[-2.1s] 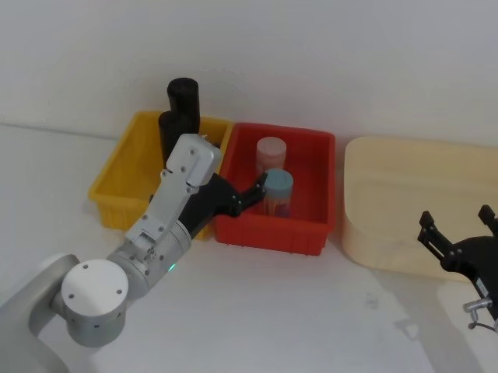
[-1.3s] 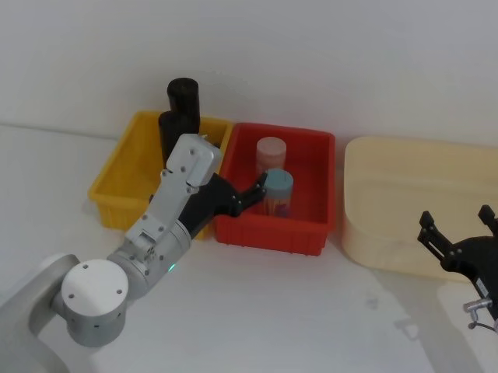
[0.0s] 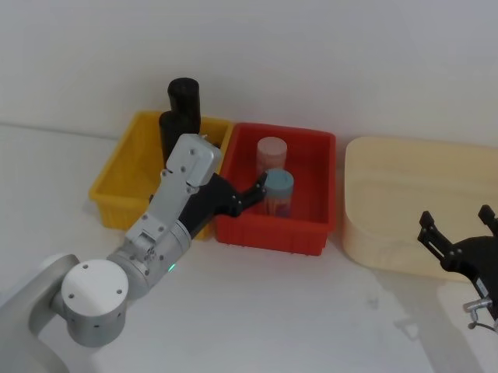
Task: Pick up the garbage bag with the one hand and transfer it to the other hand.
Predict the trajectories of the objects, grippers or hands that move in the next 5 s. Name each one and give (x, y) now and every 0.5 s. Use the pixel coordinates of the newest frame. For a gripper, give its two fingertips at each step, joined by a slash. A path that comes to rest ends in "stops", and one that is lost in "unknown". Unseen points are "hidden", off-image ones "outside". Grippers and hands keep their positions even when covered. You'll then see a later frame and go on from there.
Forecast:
left gripper: (216, 146)/(263, 176) (216, 146)/(263, 176) (216, 146)/(263, 176) (186, 139)/(235, 170) (150, 130)/(200, 162) (113, 120)/(166, 154) (96, 119)/(146, 148) (107, 133)/(153, 155) (124, 138)/(166, 159) (139, 129)/(179, 151) (153, 123)/(191, 144)
right gripper: (426, 217)/(485, 211) (426, 217)/(485, 211) (426, 217)/(485, 211) (413, 207)/(470, 198) (396, 194)/(451, 183) (379, 182)/(433, 167) (356, 168)/(408, 152) (342, 167)/(390, 150) (332, 164)/(379, 144) (333, 160)/(380, 140) (339, 160)/(384, 141)

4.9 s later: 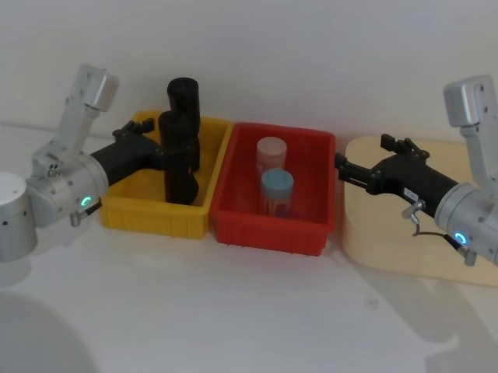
left gripper: (151, 124)/(189, 145) (163, 121)/(201, 141) (166, 120)/(204, 140) (167, 120)/(205, 139) (167, 120)/(205, 139) (167, 120)/(205, 139) (167, 120)/(205, 139) (167, 120)/(205, 139) (167, 120)/(205, 139) (169, 121)/(202, 138) (173, 122)/(199, 135)
right gripper: (339, 160)/(385, 141) (337, 162)/(381, 142) (315, 169)/(356, 152) (288, 177)/(328, 157) (271, 179)/(310, 160) (268, 184)/(305, 164) (264, 189)/(301, 168) (261, 190)/(294, 170) (260, 188)/(287, 170) (259, 186)/(284, 171) (259, 186)/(283, 170)

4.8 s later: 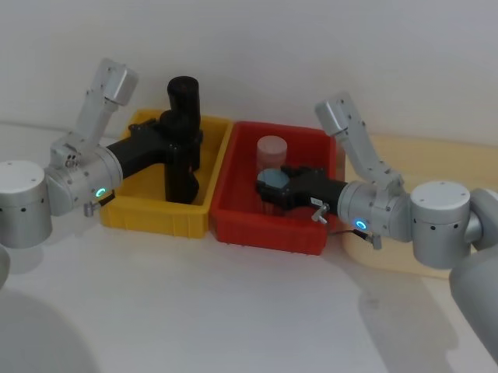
black garbage bag roll: (178, 158) (179, 157) (182, 150) (191, 125) (245, 97) (303, 75) (366, 78) (393, 77) (400, 78) stops
toothpick jar with blue lid: (274, 194) (274, 194) (276, 184) (287, 152) (358, 138) (419, 130) (434, 150) (435, 176) (422, 190) stops
left gripper: (173, 122)/(199, 135) (174, 122)/(198, 135) (176, 115)/(200, 127) (183, 90)/(210, 103) (239, 60)/(266, 73) (298, 37)/(325, 49) (366, 37)/(392, 49) (395, 35)/(420, 48) (404, 36)/(428, 50) stops
right gripper: (259, 186)/(283, 170) (259, 186)/(283, 170) (262, 175)/(287, 159) (275, 141)/(303, 124) (348, 125)/(382, 110) (409, 116)/(448, 102) (425, 131)/(463, 119) (437, 137)/(478, 126) (431, 141)/(481, 126) (414, 141)/(462, 116) (393, 134)/(442, 101)

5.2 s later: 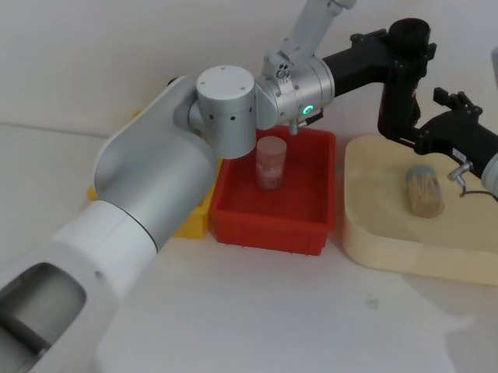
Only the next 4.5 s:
black garbage bag roll: (404, 79) (404, 79) (404, 79) (402, 77) (401, 76) (402, 75) (420, 73) (454, 81) (469, 116) (475, 173)
left gripper: (408, 37)/(432, 51) (408, 37)/(432, 51) (408, 37)/(432, 51) (407, 37)/(431, 51) (407, 37)/(431, 51) (404, 35)/(434, 52) (397, 30)/(440, 55) stops
right gripper: (387, 127)/(439, 96) (375, 105)/(425, 83) (367, 92)/(416, 74) (372, 89)/(409, 76) (373, 87)/(407, 77) (374, 87)/(408, 76) (392, 85)/(427, 74) (426, 88)/(465, 78) (439, 99)/(483, 90) (437, 105)/(486, 97)

